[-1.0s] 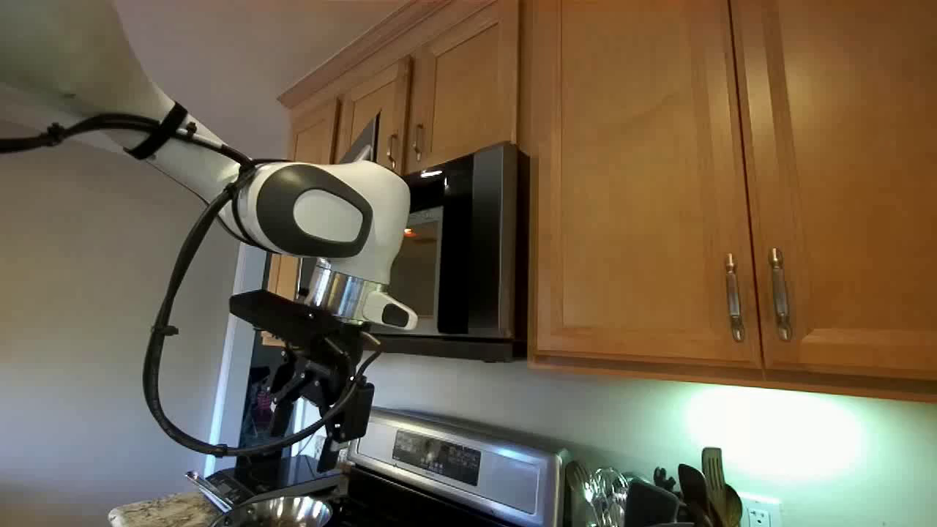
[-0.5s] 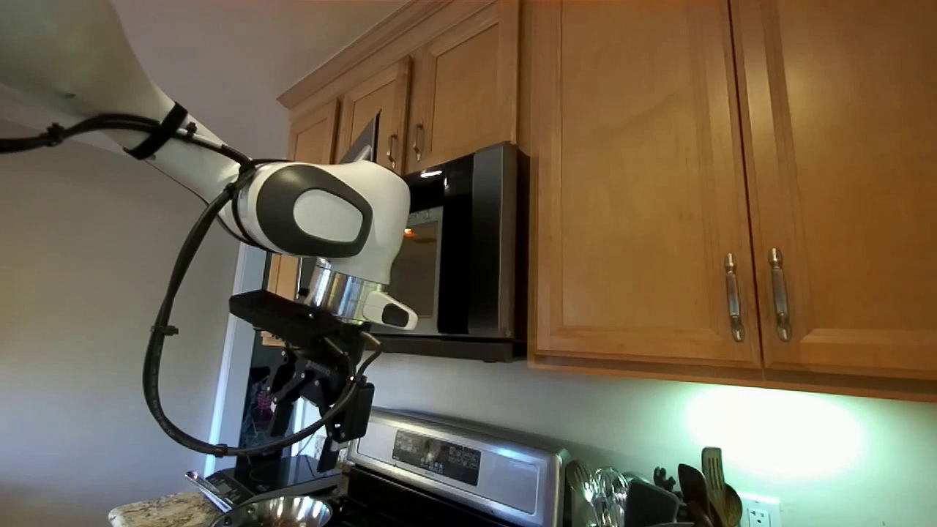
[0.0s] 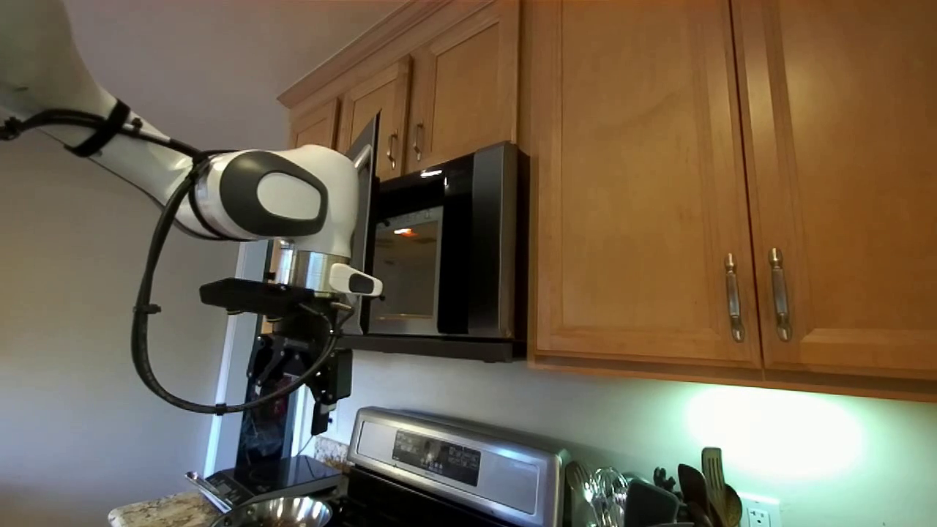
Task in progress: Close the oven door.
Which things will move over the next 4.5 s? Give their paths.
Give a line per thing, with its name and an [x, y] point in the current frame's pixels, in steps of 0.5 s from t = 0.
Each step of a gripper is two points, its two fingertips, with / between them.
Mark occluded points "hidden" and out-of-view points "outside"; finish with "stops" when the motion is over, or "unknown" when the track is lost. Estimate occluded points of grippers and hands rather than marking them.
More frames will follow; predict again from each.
stainless steel microwave oven door: [337, 244] [337, 244] [337, 244] [338, 244] [342, 244] [358, 248] [376, 252] [387, 255] stops
gripper: [319, 434]/[270, 418] [295, 385]/[254, 384] [286, 340]/[270, 343] [314, 312]/[314, 312] [348, 302]/[347, 303] [384, 310]/[383, 310] [417, 310]/[415, 311] [435, 321]/[434, 322] [432, 341]/[431, 341] [402, 352]/[397, 353]

